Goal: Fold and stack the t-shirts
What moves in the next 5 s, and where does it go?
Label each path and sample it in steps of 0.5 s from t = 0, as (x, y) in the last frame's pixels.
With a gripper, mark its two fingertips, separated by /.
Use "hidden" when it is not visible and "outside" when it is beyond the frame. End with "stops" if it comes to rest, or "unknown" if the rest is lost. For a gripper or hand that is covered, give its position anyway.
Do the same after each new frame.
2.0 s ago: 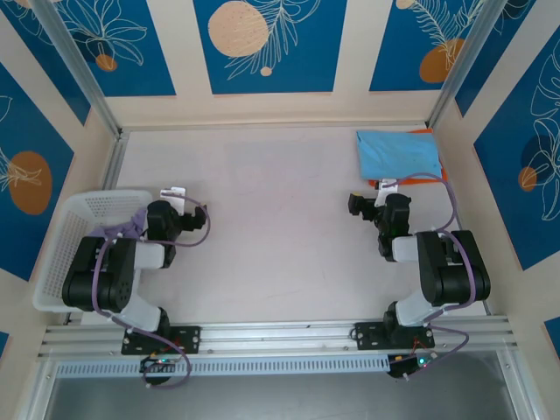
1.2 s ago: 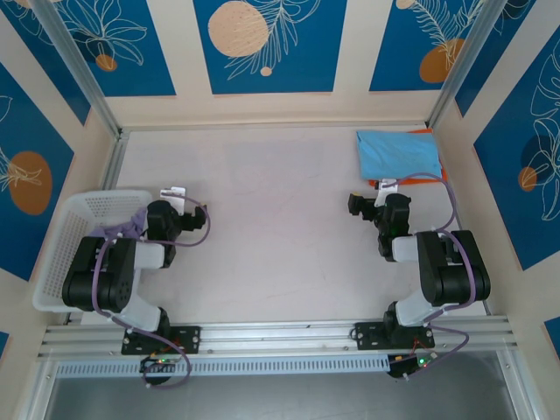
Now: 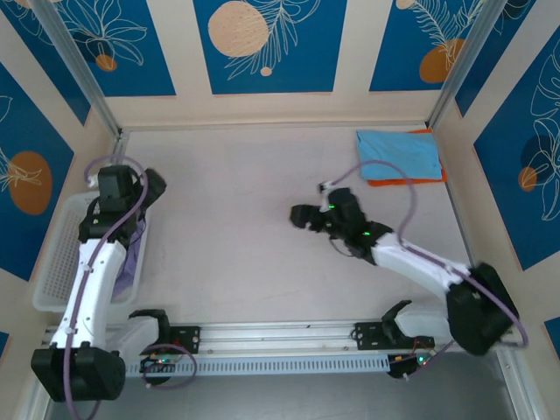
purple t-shirt: (121, 248) (121, 248) (121, 247) (119, 216) (188, 173) (301, 181) (318, 202) (321, 203) (322, 202) (300, 215) (283, 226)
robot's left gripper: (128, 204)/(153, 179) (100, 263)/(117, 232) (110, 257)/(120, 236) (92, 192)/(92, 192) (188, 98)/(189, 97) (260, 164)/(289, 165) (262, 207)/(281, 206) (283, 219)/(288, 219) (288, 212)/(288, 212) (276, 193)/(276, 193) (232, 165)/(234, 165)
robot's right gripper: (295, 209)/(315, 211) (266, 234)/(287, 228) (263, 235)/(284, 228) (263, 235)/(284, 228) (292, 216)/(314, 215) (338, 205)/(362, 217) (343, 213)/(366, 227) (341, 235)/(360, 249) (344, 241)/(346, 242) (337, 212)/(337, 212) (345, 188)/(345, 188)

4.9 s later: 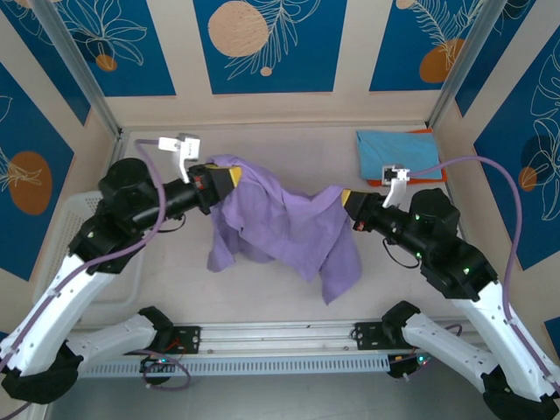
purple t-shirt: (283, 225) (283, 232) (283, 238) (283, 242) (283, 242) (283, 242) (283, 242) (283, 242) (281, 239) (277, 232) (258, 216)
robot's left gripper: (240, 170)/(241, 171) (212, 171)/(238, 161) (213, 218)/(232, 207) (207, 217)/(225, 206) (211, 220)/(225, 213) (218, 215)/(221, 214) (216, 215)/(223, 211) (219, 213)/(220, 213) (220, 200)/(220, 200) (204, 149)/(204, 149) (156, 112)/(156, 112)
robot's right gripper: (344, 192)/(344, 192) (343, 178)/(355, 184) (336, 221)/(353, 231) (328, 240)/(343, 247) (328, 251)/(342, 257) (325, 259)/(338, 264) (329, 262)/(342, 267) (333, 266)/(338, 268) (334, 260)/(334, 260) (353, 194)/(353, 194) (362, 153)/(363, 153)

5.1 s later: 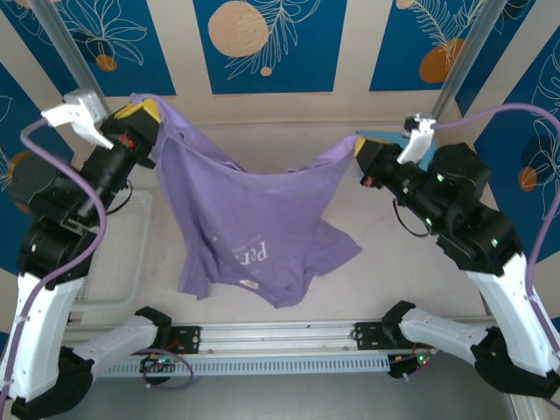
purple t-shirt: (253, 213) (270, 203) (281, 213) (281, 213) (281, 213) (281, 212) (281, 211) (282, 201) (272, 198) stops
robot's left gripper: (156, 101)/(156, 101) (222, 64)/(253, 58) (190, 180)/(218, 171) (192, 237)/(218, 232) (201, 242)/(205, 241) (202, 219)/(202, 219) (211, 171)/(211, 171) (230, 118)/(230, 118) (219, 115)/(226, 113) (204, 136)/(228, 129) (215, 221)/(237, 216)
robot's right gripper: (359, 140)/(359, 140) (375, 116)/(375, 116) (368, 152)/(386, 164) (344, 241)/(359, 249) (339, 258)/(351, 263) (346, 264)/(347, 264) (333, 271)/(333, 271) (303, 296)/(303, 296) (234, 287)/(234, 287) (241, 268)/(261, 274) (345, 203)/(361, 218)

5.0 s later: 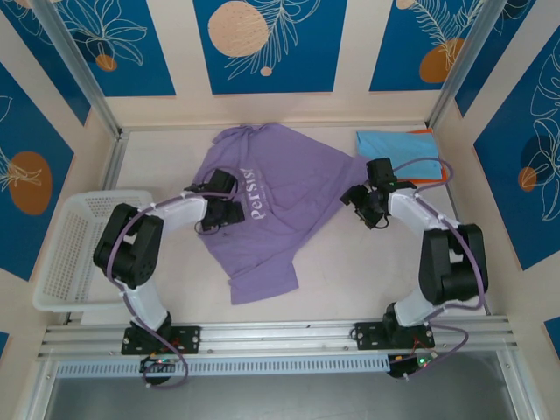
purple t-shirt: (272, 199) (272, 199) (267, 199) (263, 213) (262, 219) (263, 219) (263, 219) (263, 218) (263, 217) (262, 213) (260, 205)
robot's left gripper: (215, 222)/(237, 217) (207, 231)/(225, 224) (204, 221)/(204, 221) (190, 222)/(190, 222) (183, 214)/(198, 204) (215, 155)/(240, 148) (231, 147)/(254, 146) (235, 152)/(249, 151) (243, 153)/(243, 152) (220, 148)/(220, 148) (191, 139)/(198, 137)
robot's right gripper: (345, 203)/(361, 218) (343, 187)/(354, 199) (341, 199)/(341, 199) (331, 246)/(331, 247) (325, 223)/(341, 234) (295, 154)/(309, 157) (289, 150)/(304, 149) (287, 149)/(301, 148) (294, 154)/(298, 154) (321, 146)/(321, 146) (346, 141)/(354, 145)

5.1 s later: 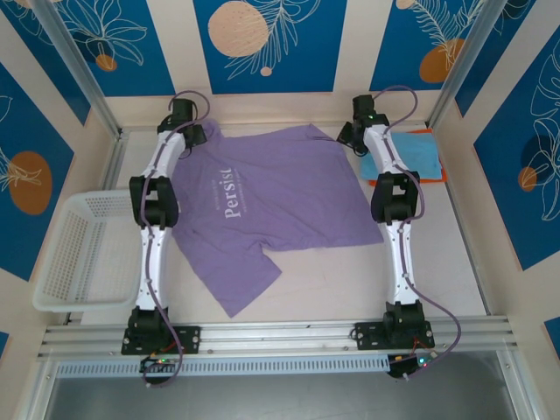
robot's left gripper: (185, 142)/(198, 137) (179, 144)/(202, 134) (203, 224)/(221, 217) (194, 226)/(215, 219) (202, 215)/(226, 209) (205, 284)/(224, 282) (216, 310)/(233, 309) (220, 312)/(229, 312) (223, 306)/(223, 306) (210, 306)/(210, 306) (197, 316)/(197, 316)
robot's right gripper: (344, 140)/(355, 145) (333, 135)/(346, 142) (351, 222)/(360, 231) (354, 247)/(362, 257) (370, 238)/(382, 254) (377, 245)/(385, 259) (371, 250)/(380, 263) (371, 251)/(380, 263) (374, 256)/(378, 261) (378, 253)/(379, 253) (381, 257)/(381, 257)

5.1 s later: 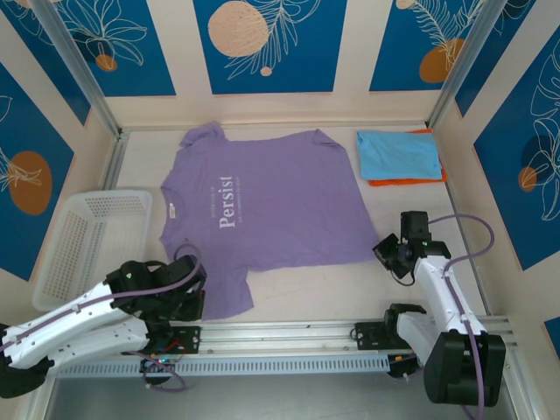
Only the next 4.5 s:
purple t-shirt: (257, 214) (257, 205) (262, 193) (262, 190) (262, 189) (263, 188) (263, 187) (265, 189) (269, 197) (273, 204)
robot's left gripper: (198, 313)/(198, 313) (201, 262)/(201, 262) (192, 212)/(192, 212) (192, 186)/(192, 186) (183, 182)/(189, 178) (186, 203)/(198, 196) (194, 241)/(206, 236) (182, 236)/(196, 230) (183, 255)/(196, 249) (188, 242)/(198, 236)
robot's right gripper: (381, 257)/(381, 257) (368, 227)/(368, 228) (369, 206)/(369, 206) (367, 202)/(367, 202) (359, 192)/(366, 198) (357, 201)/(364, 208) (348, 221)/(354, 227) (354, 224)/(364, 235) (364, 243)/(373, 256) (351, 237)/(366, 251)

